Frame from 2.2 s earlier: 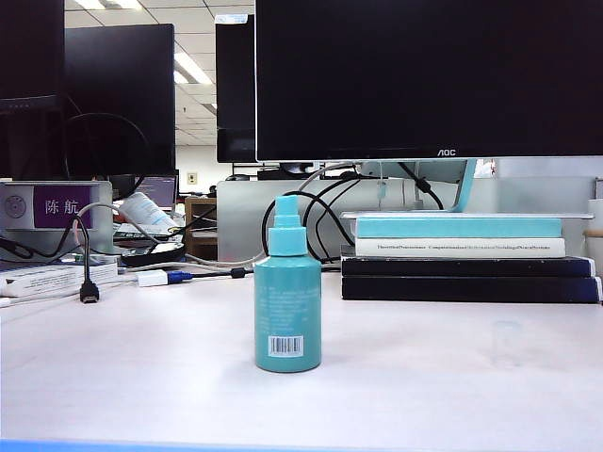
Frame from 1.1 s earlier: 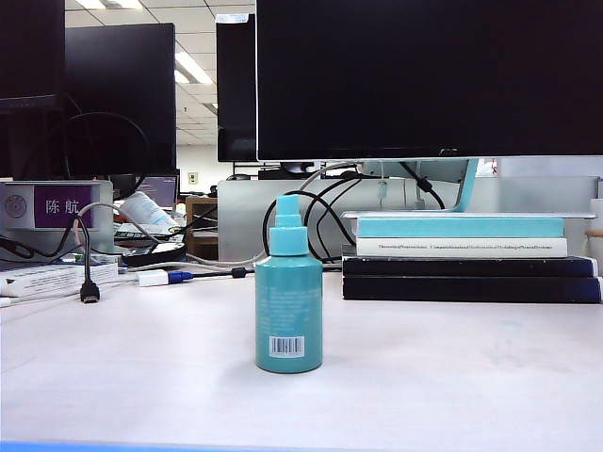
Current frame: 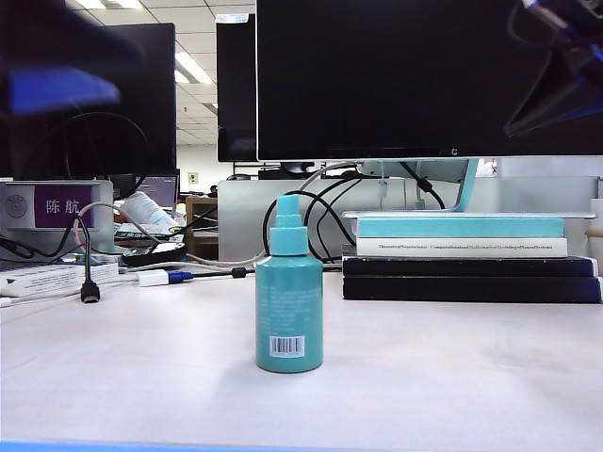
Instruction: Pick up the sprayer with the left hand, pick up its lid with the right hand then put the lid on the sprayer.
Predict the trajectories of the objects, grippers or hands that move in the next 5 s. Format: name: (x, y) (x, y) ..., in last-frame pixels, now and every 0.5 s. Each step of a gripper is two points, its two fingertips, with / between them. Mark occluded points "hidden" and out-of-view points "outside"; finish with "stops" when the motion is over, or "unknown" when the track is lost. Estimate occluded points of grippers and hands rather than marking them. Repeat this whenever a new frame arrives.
teal spray bottle: (288, 292) (288, 292) (288, 292) (288, 292) (288, 292) (291, 292) (298, 294) stops
clear plastic lid: (508, 344) (508, 344) (508, 344) (508, 344) (508, 344) (508, 344) (508, 344) (511, 343) (518, 341) (516, 338) (492, 271)
robot's left gripper: (126, 88)/(145, 57) (192, 190)/(198, 180) (242, 234)/(246, 234) (278, 243)/(296, 243) (305, 276)/(321, 274) (313, 290)/(324, 294) (318, 306)/(328, 312) stops
robot's right gripper: (510, 130)/(512, 131) (518, 141)/(519, 143) (510, 163)/(520, 175) (489, 222)/(503, 230) (491, 237)/(516, 247) (499, 273)/(524, 280) (479, 295)/(521, 313) (479, 309)/(525, 331) (495, 333)/(536, 340) (505, 342)/(523, 345) (480, 304)/(497, 309)

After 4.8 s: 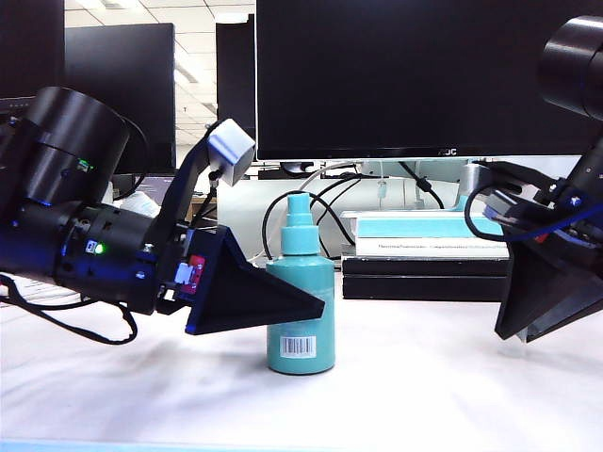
teal spray bottle: (301, 293) (302, 294) (322, 300) (331, 302) (334, 301) (334, 301) (334, 301) (334, 301) (334, 301) (334, 301) (322, 293)
clear plastic lid: (514, 336) (463, 185) (418, 142) (388, 131) (365, 161) (339, 168) (336, 186) (335, 192) (333, 205) (332, 205) (318, 204)
robot's left gripper: (320, 304)/(331, 309) (323, 307)/(332, 311) (349, 317)/(356, 326) (351, 318)/(360, 327) (354, 318)/(364, 327) (355, 318)/(364, 327) (355, 318)/(364, 327) (355, 318)/(364, 327) (355, 318)/(364, 327) (341, 338)/(360, 352) (285, 246)/(304, 249)
robot's right gripper: (498, 338)/(516, 341) (444, 186)/(459, 196) (384, 94)/(397, 112) (375, 120)/(390, 135) (352, 147)/(368, 161) (323, 155)/(339, 167) (321, 173)/(337, 184) (323, 182)/(339, 191) (285, 156)/(353, 196) (371, 123)/(436, 148) (420, 118)/(488, 130)

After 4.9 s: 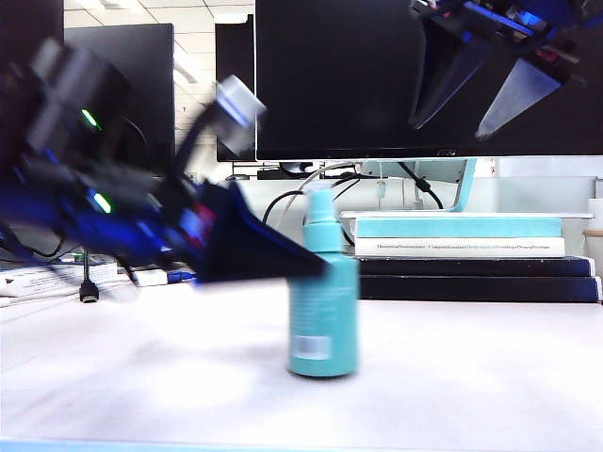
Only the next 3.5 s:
robot's left gripper: (316, 267)/(339, 270) (203, 248)/(219, 261) (94, 126)/(132, 132) outside/(33, 93) outside outside outside outside
robot's right gripper: (413, 122)/(479, 138) (440, 141)/(511, 155) (504, 46)/(583, 59) outside outside outside outside outside

